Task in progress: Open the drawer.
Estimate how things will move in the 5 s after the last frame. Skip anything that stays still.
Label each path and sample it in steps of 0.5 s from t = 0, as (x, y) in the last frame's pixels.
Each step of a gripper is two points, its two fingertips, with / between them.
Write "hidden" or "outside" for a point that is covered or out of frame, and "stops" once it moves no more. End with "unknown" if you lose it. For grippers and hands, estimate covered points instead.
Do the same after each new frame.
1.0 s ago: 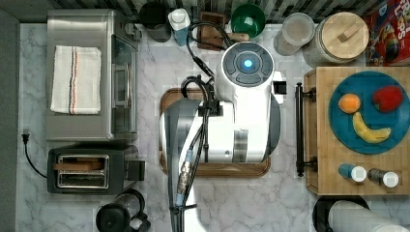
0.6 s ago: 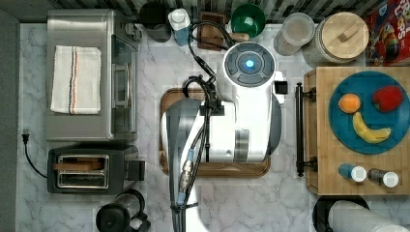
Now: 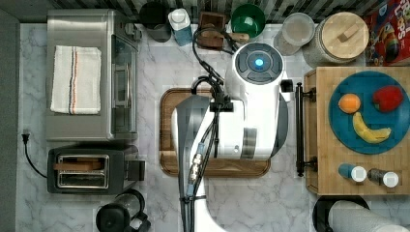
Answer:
gripper: (251, 117)/(226, 98) (273, 115)/(242, 107) (301, 130)/(270, 125) (311, 129)/(281, 125) (311, 123)/(281, 121) (317, 122)/(288, 121) (319, 122)/(291, 120) (315, 123)/(288, 121) (308, 125)/(283, 124) stops

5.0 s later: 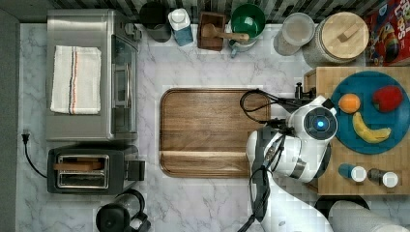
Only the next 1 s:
wooden drawer with black handle: (343, 130) (336, 130) (311, 130)
gripper: (307, 125)/(281, 123) (301, 128)/(275, 123) (273, 123)/(247, 119)

